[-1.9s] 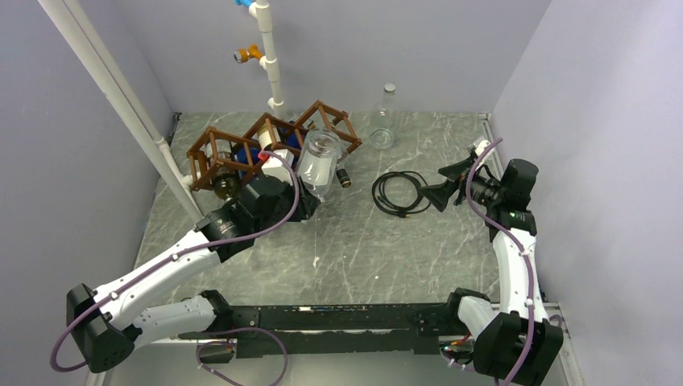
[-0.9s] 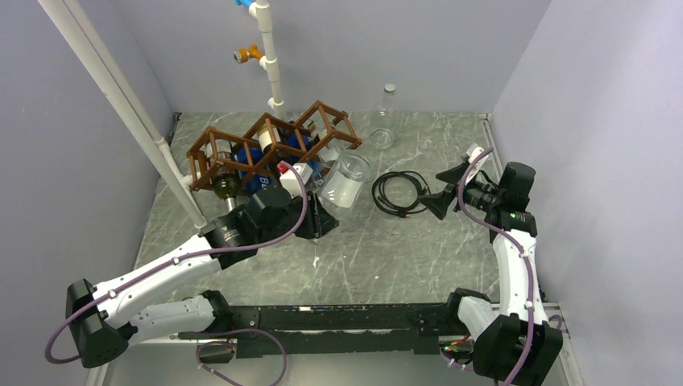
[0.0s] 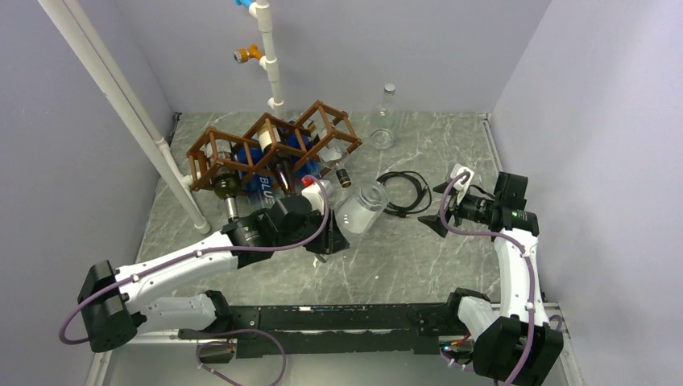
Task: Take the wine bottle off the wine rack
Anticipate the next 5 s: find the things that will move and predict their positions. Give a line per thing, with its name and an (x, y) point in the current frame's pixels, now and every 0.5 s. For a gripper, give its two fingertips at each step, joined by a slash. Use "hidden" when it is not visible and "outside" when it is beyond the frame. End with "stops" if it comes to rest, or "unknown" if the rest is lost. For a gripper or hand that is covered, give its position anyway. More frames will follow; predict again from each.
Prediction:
clear glass bottle: (357, 214) (363, 229) (365, 241) (368, 247) (368, 249) (368, 250) (369, 249) (369, 247) (370, 245) stops
robot's left gripper: (340, 242)/(349, 244) (343, 253)/(352, 255) (346, 260)/(356, 261) (347, 265)/(356, 266) (346, 267)/(355, 268) (344, 266)/(354, 267) (348, 261)/(361, 262) (349, 258)/(364, 257) (352, 254)/(368, 255) (357, 249)/(373, 251) (356, 247)/(371, 250)
robot's right gripper: (419, 217)/(433, 189) (410, 230)/(418, 198) (395, 250)/(395, 217) (389, 256)/(386, 224) (386, 256)/(382, 226) (384, 256)/(380, 228) (384, 256)/(380, 228) (383, 255)/(379, 227) (383, 255)/(380, 228) (385, 260)/(382, 233) (387, 260)/(385, 233)

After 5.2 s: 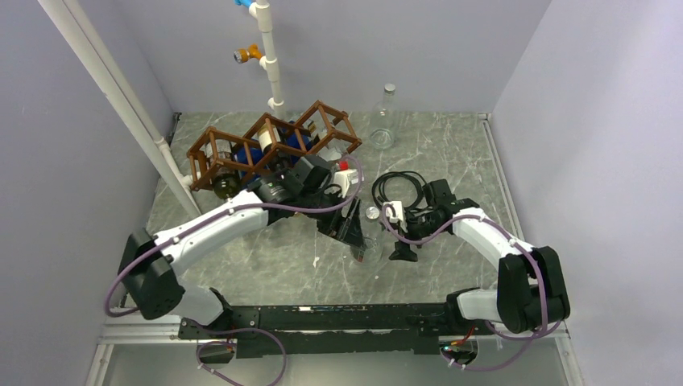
clear glass bottle: (368, 240) (367, 240) (367, 240) (367, 240) (367, 240) (367, 240) (368, 240) (379, 230) (395, 208) (402, 180) (406, 155)
robot's left gripper: (351, 241)/(365, 247) (316, 209)/(335, 227) (281, 200)/(306, 220) (276, 197)/(302, 216) (272, 195)/(300, 214) stops
robot's right gripper: (390, 258)/(388, 231) (398, 250)/(398, 221) (394, 237)/(391, 204) (377, 237)/(369, 204) (367, 238)/(359, 211) (364, 235)/(359, 216) (363, 232)/(360, 221) (375, 227)/(373, 216) (392, 193)/(395, 182) (396, 157)/(403, 149) (401, 132)/(409, 126)

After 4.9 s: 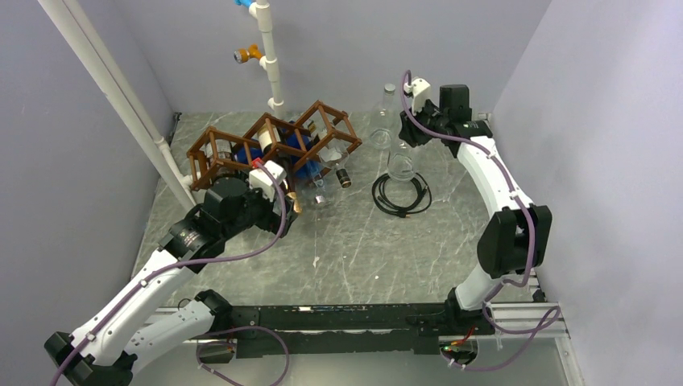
clear glass bottle: (404, 157) (414, 144) (416, 135) (415, 127) stops
robot's left gripper: (269, 195)/(297, 213) (268, 194)/(296, 212) (267, 194)/(295, 212) (266, 194)/(294, 211) (265, 193)/(293, 211) (265, 193)/(293, 210) (264, 193)/(292, 210) (262, 193)/(290, 209) (256, 192)/(287, 206) (248, 193)/(280, 203) (240, 201)/(273, 207)
robot's right gripper: (400, 135)/(408, 129) (408, 124)/(417, 120) (412, 113)/(422, 110) (413, 107)/(422, 105) (410, 104)/(420, 102) (404, 91)/(426, 88) (408, 88)/(436, 83) (399, 137)/(424, 122) (400, 182)/(419, 161) (407, 190)/(424, 170) (407, 190)/(424, 170)

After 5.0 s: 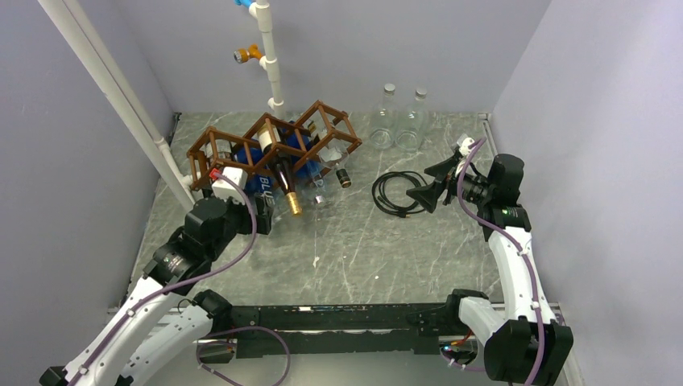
robot's left gripper: (239, 201)/(272, 207) (230, 206)/(264, 209) (219, 198)/(255, 201) (207, 195)/(242, 193) (210, 196)/(240, 191) (214, 200)/(240, 195) (217, 201)/(240, 196) (221, 203)/(240, 198) (225, 202)/(238, 199) (226, 204)/(236, 201) (224, 214)/(234, 211)

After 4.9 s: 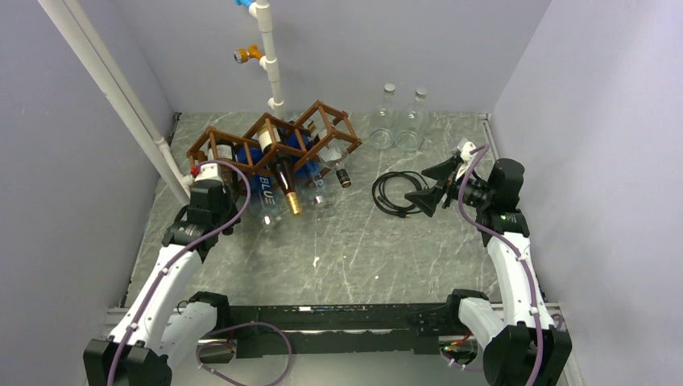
dark green wine bottle: (225, 179) (225, 187) (225, 195) (224, 203) (223, 208) (223, 211) (223, 212) (223, 206) (232, 187) (260, 176) (300, 181)
robot's left gripper: (224, 212)/(234, 210) (223, 222)/(233, 219) (224, 227)/(234, 224) (224, 236)/(234, 233) (223, 243)/(233, 240) (222, 247)/(232, 244) (223, 251)/(232, 248) (222, 246)/(232, 243) (234, 230)/(243, 229) (256, 218)/(264, 218) (286, 222)/(293, 223)

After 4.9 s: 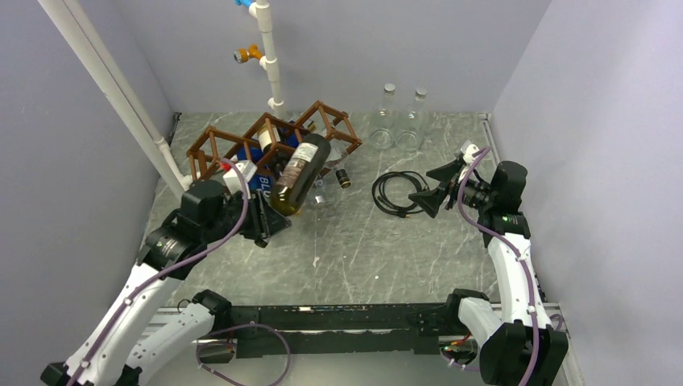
dark green wine bottle: (297, 180) (326, 191) (345, 200) (358, 207) (366, 212) (373, 212) (376, 222) (377, 228) (377, 232) (379, 237) (380, 237)
robot's left gripper: (283, 220)/(290, 221) (307, 226)/(314, 228) (323, 233)/(330, 236) (335, 237)/(342, 239) (341, 243)/(348, 245) (346, 245)/(353, 246) (350, 251)/(357, 251) (352, 251)/(359, 251) (353, 253)/(360, 253) (349, 251)/(369, 252) (345, 231)/(364, 240)
robot's right gripper: (409, 195)/(426, 173) (410, 202)/(425, 176) (411, 222)/(421, 189) (410, 235)/(416, 198) (407, 241)/(407, 203) (400, 249)/(394, 211) (384, 245)/(371, 211) (378, 245)/(364, 213) (373, 242)/(361, 216) (375, 259)/(364, 234) (378, 260)/(368, 233)

